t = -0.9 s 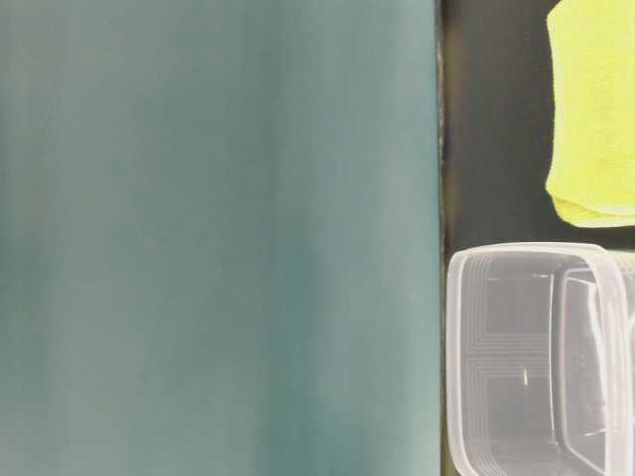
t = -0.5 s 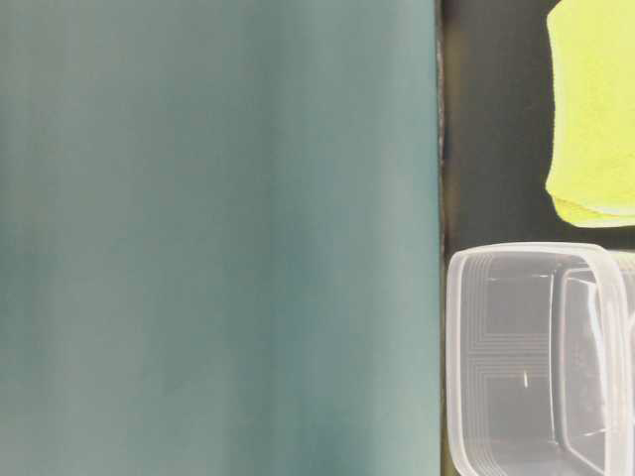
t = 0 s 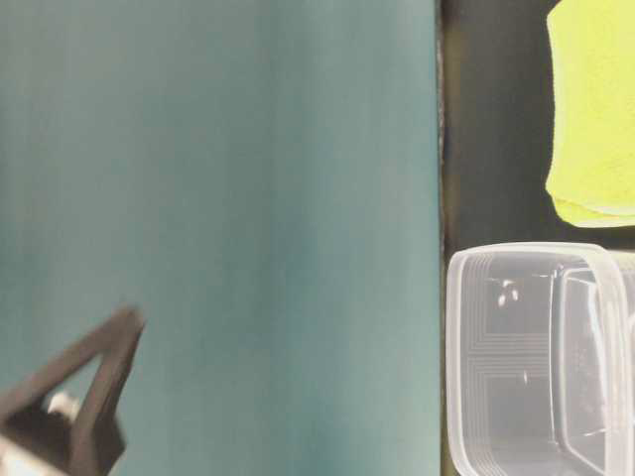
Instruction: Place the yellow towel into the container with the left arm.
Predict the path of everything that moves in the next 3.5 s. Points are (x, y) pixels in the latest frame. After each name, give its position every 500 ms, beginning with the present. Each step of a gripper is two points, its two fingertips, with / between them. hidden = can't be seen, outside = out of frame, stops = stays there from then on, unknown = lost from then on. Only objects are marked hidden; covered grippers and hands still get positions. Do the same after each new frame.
yellow towel: (595, 111) (595, 111) (577, 111) (486, 113) (395, 114) (405, 190) (437, 282) (468, 372)
robot gripper: (132, 308)/(142, 320) (290, 125)/(297, 146) (509, 70)/(513, 88) (425, 75)/(428, 91) (340, 80)/(343, 95) (354, 176)/(356, 189) (389, 291)/(391, 304) (424, 404)/(425, 416)

